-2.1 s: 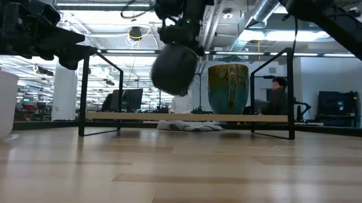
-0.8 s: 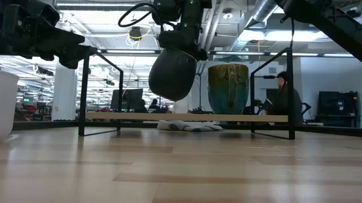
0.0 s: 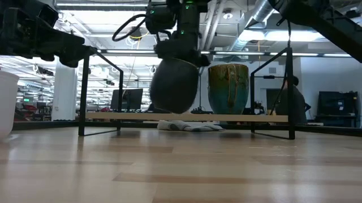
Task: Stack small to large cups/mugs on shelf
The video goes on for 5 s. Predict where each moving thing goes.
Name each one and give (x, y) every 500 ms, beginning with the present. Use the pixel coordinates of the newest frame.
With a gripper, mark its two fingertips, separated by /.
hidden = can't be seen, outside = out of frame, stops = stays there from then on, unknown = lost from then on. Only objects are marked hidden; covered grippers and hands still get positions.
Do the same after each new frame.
robot's right gripper: (184, 89)/(185, 89) (189, 92)/(190, 92) (191, 92)/(192, 92) (190, 92)/(194, 92) (190, 92)/(194, 92) (191, 92)/(194, 92) (189, 92)/(192, 92) (188, 92)/(190, 92) (186, 91)/(191, 92) (185, 91)/(191, 92) (178, 68)/(184, 71)

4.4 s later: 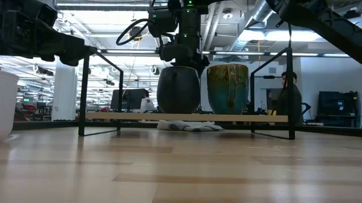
robot's right gripper: (185, 91)/(191, 92) (180, 74)/(186, 76) (159, 44)/(167, 51) (150, 28)/(157, 40) (143, 54)/(151, 62) (155, 67)/(163, 74) (162, 69)/(169, 75) (146, 55)/(153, 64) (170, 7)/(175, 15) (213, 2)/(215, 7) (248, 19)/(250, 24)

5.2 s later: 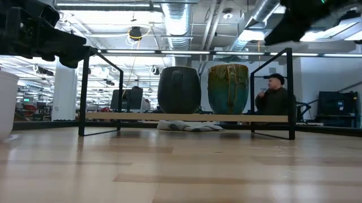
robot's left gripper: (97, 51)/(86, 43) (97, 50)/(86, 43) (97, 50)/(86, 43) (90, 25)/(76, 14) (69, 16)/outside (49, 36)/(37, 9) (37, 69)/(29, 51) (51, 59)/(39, 37) (49, 64)/(44, 47) (21, 60)/(14, 38) (2, 75)/outside
robot's right gripper: (264, 39)/(264, 44) (276, 50)/(276, 57) (282, 66)/(281, 71) (281, 68)/(281, 73) (280, 71)/(281, 74) stops

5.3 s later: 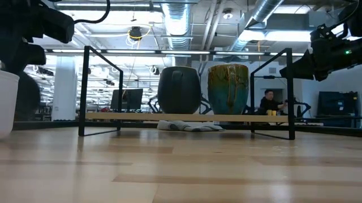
white mug: (3, 104) (3, 104) (3, 104) (10, 98) (46, 65) (81, 33) (109, 19) (126, 35) (130, 56) (131, 72) (133, 83)
robot's left gripper: (14, 75)/(4, 59) (3, 94)/outside outside outside (2, 106)/(2, 106) (66, 51)/(66, 51) (115, 17)/(115, 17) (128, 32)/(128, 32) (127, 61)/(127, 61) (128, 79)/(128, 79) (132, 86)/(132, 86)

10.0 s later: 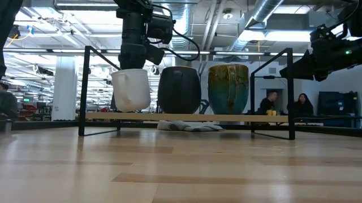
white mug: (131, 90) (133, 93) (134, 93) stops
robot's left gripper: (132, 91)/(132, 91) (132, 92)/(132, 91) (133, 92)/(133, 92) (138, 92)/(138, 92) (139, 92)/(139, 91) (137, 92)/(137, 92) (134, 92)/(133, 91) (130, 92)/(130, 91) (132, 92)/(132, 91) stops

